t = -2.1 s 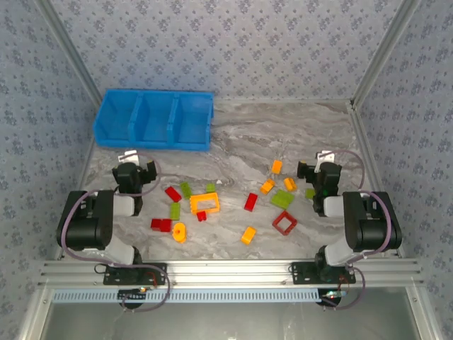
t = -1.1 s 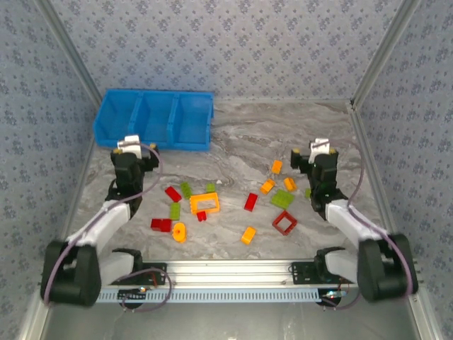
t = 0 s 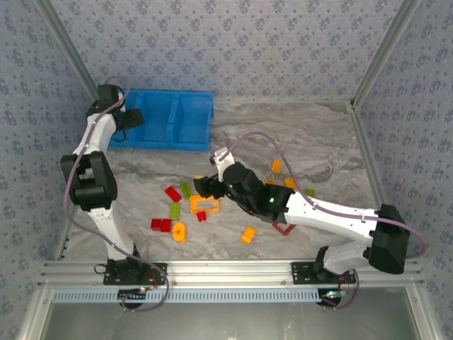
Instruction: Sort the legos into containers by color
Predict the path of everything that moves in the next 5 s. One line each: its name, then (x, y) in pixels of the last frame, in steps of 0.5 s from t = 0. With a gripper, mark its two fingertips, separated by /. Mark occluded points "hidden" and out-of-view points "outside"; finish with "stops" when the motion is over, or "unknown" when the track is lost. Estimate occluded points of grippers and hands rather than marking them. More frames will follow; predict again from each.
blue three-compartment bin: (154, 120) (156, 118) (172, 120) (212, 126) (227, 128) stops
orange printed brick: (290, 184) (290, 184) hidden hidden hidden hidden (290, 184) (290, 185) (290, 185) hidden (267, 142)
robot's left gripper: (121, 127)/(138, 120) (132, 124)/(137, 123) (150, 126)/(153, 125) (192, 132)/(195, 131) (207, 135)/(210, 134) (202, 132)/(219, 127) (216, 160)/(237, 160) (222, 197)/(242, 200) (224, 195)/(245, 198) (225, 185)/(247, 189) (214, 170)/(238, 173)
robot's right gripper: (197, 176)/(217, 166) (202, 169)/(222, 160) (219, 163)/(240, 156) (251, 162)/(273, 158) (264, 166)/(287, 165) (278, 171)/(300, 174) (286, 180)/(306, 182) (285, 182)/(299, 183) (285, 184)/(294, 185) (277, 156)/(285, 156) (263, 140)/(271, 140)

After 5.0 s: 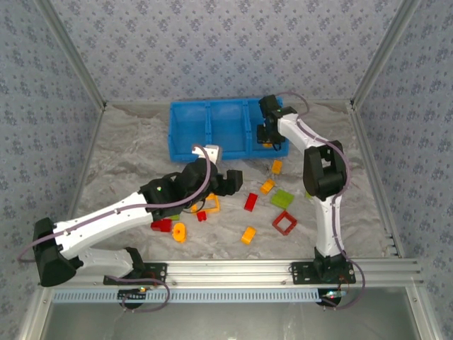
green rectangular brick: hidden hidden hidden hidden (186, 190) (188, 188) (189, 174) (189, 154) (188, 138) stops
robot's left gripper: (214, 170)/(238, 173) (197, 180)/(221, 180) (163, 193)/(184, 186) (176, 188)/(190, 183) (179, 187)/(191, 183) (183, 186)/(190, 184) (185, 157)/(192, 155) (182, 126)/(188, 125) (182, 134)/(192, 133) (183, 130)/(198, 130) (219, 188)/(236, 194)
robot's right gripper: (263, 140)/(271, 140) (261, 140)/(273, 140) (238, 137)/(253, 134) (216, 198)/(229, 189) (216, 195)/(230, 186) (216, 195)/(230, 186) (221, 185)/(236, 177) (223, 162)/(240, 156) (227, 162)/(243, 157) (271, 184)/(284, 188) (292, 219)/(301, 225)

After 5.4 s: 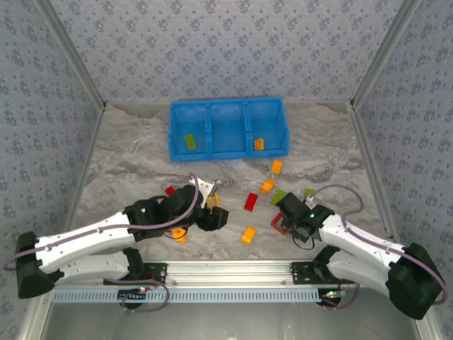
red square frame piece: (283, 222) (264, 188) (223, 127) (223, 131) (223, 133) (222, 135) stops
green rectangular brick: hidden hidden (175, 211) (175, 211) (175, 211) (175, 211) (175, 211) (178, 184) (181, 157) (183, 147) (183, 148)
robot's left gripper: (211, 207)/(226, 214) (198, 193)/(214, 197) (188, 168)/(208, 168) (190, 164)/(210, 163) (179, 175)/(199, 174) (158, 198)/(178, 193) (168, 210)/(184, 207) (172, 211)/(179, 210) (177, 162)/(185, 161) (181, 137)/(187, 137) (178, 140)/(190, 139)
robot's right gripper: (289, 224)/(293, 227) (273, 192)/(274, 192) (231, 126)/(232, 126) (229, 130)/(230, 130) (225, 128)/(232, 128) (217, 136)/(228, 133) (212, 218)/(223, 208) (214, 215)/(226, 206) (219, 200)/(233, 194) (209, 185)/(224, 180) (212, 181)/(227, 177)

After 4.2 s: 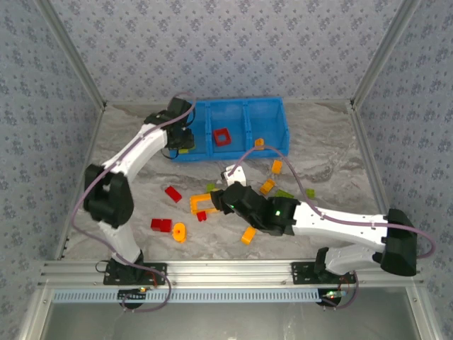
orange rectangular frame piece: (205, 203) (205, 203) (205, 203) (205, 203) (205, 203) (204, 203) (206, 195) (234, 162) (266, 123) (260, 123) (259, 128)
robot's left gripper: (179, 145)/(186, 144) (179, 139)/(185, 138) (180, 138)/(192, 138) (169, 142)/(183, 140) (146, 196)/(159, 192) (148, 206)/(160, 201) (153, 206)/(165, 201) (190, 177)/(203, 174) (231, 157)/(248, 159) (238, 156)/(256, 159) (243, 157)/(261, 161)
robot's right gripper: (215, 190)/(229, 184) (211, 182)/(226, 178) (217, 179)/(230, 176) (215, 197)/(222, 190) (197, 198)/(201, 189) (200, 197)/(202, 193) (202, 190)/(202, 189) (242, 148)/(242, 147) (274, 119)/(274, 119) (267, 118)/(267, 118) (262, 122)/(268, 122)

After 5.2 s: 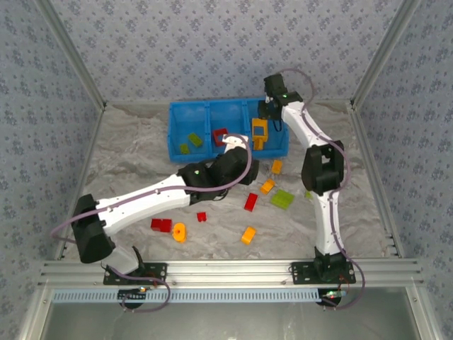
red rectangular brick: hidden (173, 194) (173, 194) (173, 194) (191, 170) (228, 136) (235, 139) (238, 144) stops
robot's left gripper: (234, 159)/(252, 162) (178, 178)/(196, 173) (164, 197)/(179, 187) (169, 197)/(178, 190) (180, 181)/(187, 177) (228, 129)/(235, 128) (231, 133)/(238, 132) (228, 137)/(239, 135) (221, 129)/(234, 127) (203, 179)/(219, 181) (201, 188)/(216, 192)
robot's right gripper: (263, 113)/(269, 114) (242, 135)/(255, 132) (215, 220)/(228, 207) (214, 217)/(227, 205) (224, 194)/(239, 185) (243, 154)/(261, 150) (240, 153)/(258, 149) (242, 154)/(260, 150) (259, 156)/(277, 155) (266, 172)/(282, 175) (268, 172)/(285, 177)

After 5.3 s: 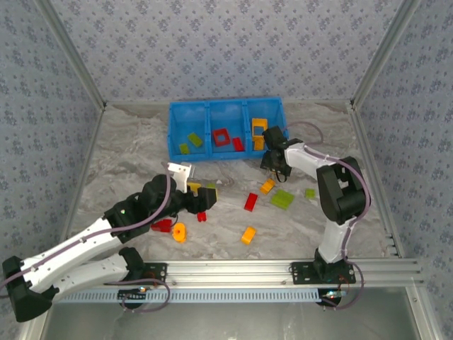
small green square brick: (210, 188) (210, 188) hidden hidden hidden hidden hidden hidden hidden hidden (199, 150)
robot's left gripper: (201, 187)/(216, 191) (201, 187)/(217, 191) (209, 178)/(225, 182) (215, 175)/(233, 179) (207, 180)/(225, 182) (199, 192)/(217, 190) (202, 193)/(215, 191) (205, 182)/(210, 182) (190, 142)/(196, 140) (190, 152)/(200, 148) (182, 136)/(194, 132)
robot's right gripper: (268, 165)/(282, 169) (272, 165)/(278, 167) (266, 138)/(273, 139) (263, 141)/(275, 142) (262, 128)/(276, 129) (235, 206)/(248, 196) (233, 215)/(246, 204) (233, 212)/(246, 202) (212, 195)/(227, 186) (209, 192)/(225, 183) (214, 187)/(230, 179)

